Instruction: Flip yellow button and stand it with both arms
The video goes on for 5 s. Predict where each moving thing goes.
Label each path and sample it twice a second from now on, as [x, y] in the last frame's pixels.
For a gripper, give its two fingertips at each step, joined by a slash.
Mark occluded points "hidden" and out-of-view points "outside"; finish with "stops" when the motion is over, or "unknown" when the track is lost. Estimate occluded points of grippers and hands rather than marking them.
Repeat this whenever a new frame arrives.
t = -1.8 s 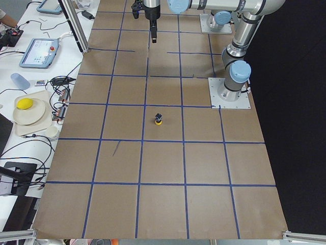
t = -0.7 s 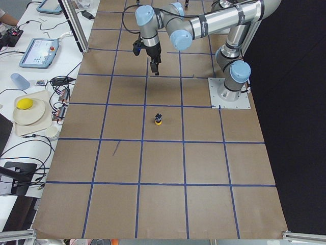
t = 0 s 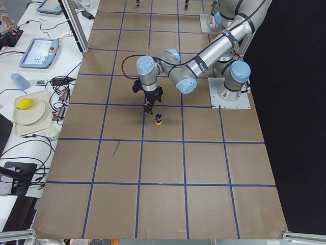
yellow button with black body: [158, 119] [158, 119] [158, 119] [158, 119] [158, 119] [158, 119] [158, 118] [157, 110] [159, 80] [159, 46] [159, 12]
robot's left gripper: [152, 113]/[160, 102] [153, 118]/[162, 108] [153, 120]/[162, 111] [154, 120]/[161, 111] [155, 120]/[162, 111] [155, 120]/[161, 112] [156, 119]/[159, 114] [154, 114]/[158, 110] [157, 83]/[159, 77] [159, 47]/[160, 40] [159, 17]/[159, 11]

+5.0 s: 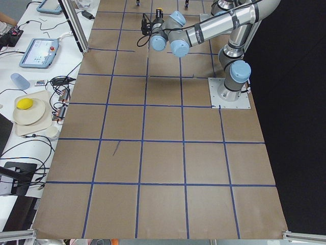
robot's left gripper: [159, 18]/[159, 12] [160, 0]/outside outside outside outside outside outside outside [160, 4]/outside [157, 9]/outside [155, 18]/[153, 2]

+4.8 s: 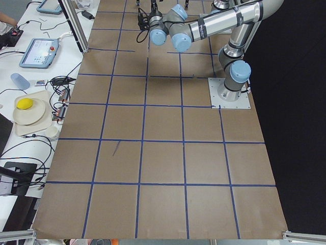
robot's left gripper: [156, 14]/outside [154, 27]/[152, 12] [151, 49]/[150, 35] [147, 49]/[147, 38] [150, 43]/[150, 33] stops
robot's right gripper: outside outside outside outside outside [161, 0]/outside [162, 2]/[158, 1] [165, 2]/outside outside outside outside

